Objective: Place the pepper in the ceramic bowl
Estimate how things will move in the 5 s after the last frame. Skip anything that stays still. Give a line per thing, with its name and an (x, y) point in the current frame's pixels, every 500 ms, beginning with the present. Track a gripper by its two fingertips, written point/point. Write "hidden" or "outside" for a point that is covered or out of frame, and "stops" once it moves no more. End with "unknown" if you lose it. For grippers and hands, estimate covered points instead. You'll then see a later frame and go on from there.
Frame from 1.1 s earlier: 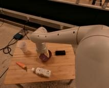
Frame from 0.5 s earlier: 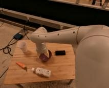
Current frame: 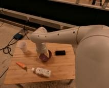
orange carrot-shaped toy vegetable: (22, 66) (22, 66) (22, 66) (22, 66) (22, 66) (22, 66) (22, 66) (22, 66) (23, 66) (24, 62) (25, 59)
robot's right gripper: (38, 58)/(49, 57) (38, 58)/(49, 57) (38, 58)/(49, 57) (37, 60)/(47, 58) (28, 67)/(37, 60) (22, 70)/(30, 62) (22, 69)/(28, 61) (22, 71)/(28, 63) (22, 70)/(26, 64) (24, 64)/(25, 64) (27, 59)/(28, 58)

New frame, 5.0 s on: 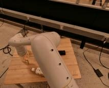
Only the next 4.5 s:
orange carrot-shaped toy vegetable: (25, 59) (33, 55) (41, 52) (43, 51) (45, 52) (46, 52) (46, 53) stops
robot's right gripper: (27, 59)/(28, 58) (34, 55)/(35, 54) (42, 53)/(43, 53) (46, 54)/(46, 53) (45, 55)/(49, 54) (43, 57)/(50, 53) (42, 58)/(50, 54) (42, 58)/(49, 54) (40, 55)/(47, 52) (39, 55)/(46, 51)

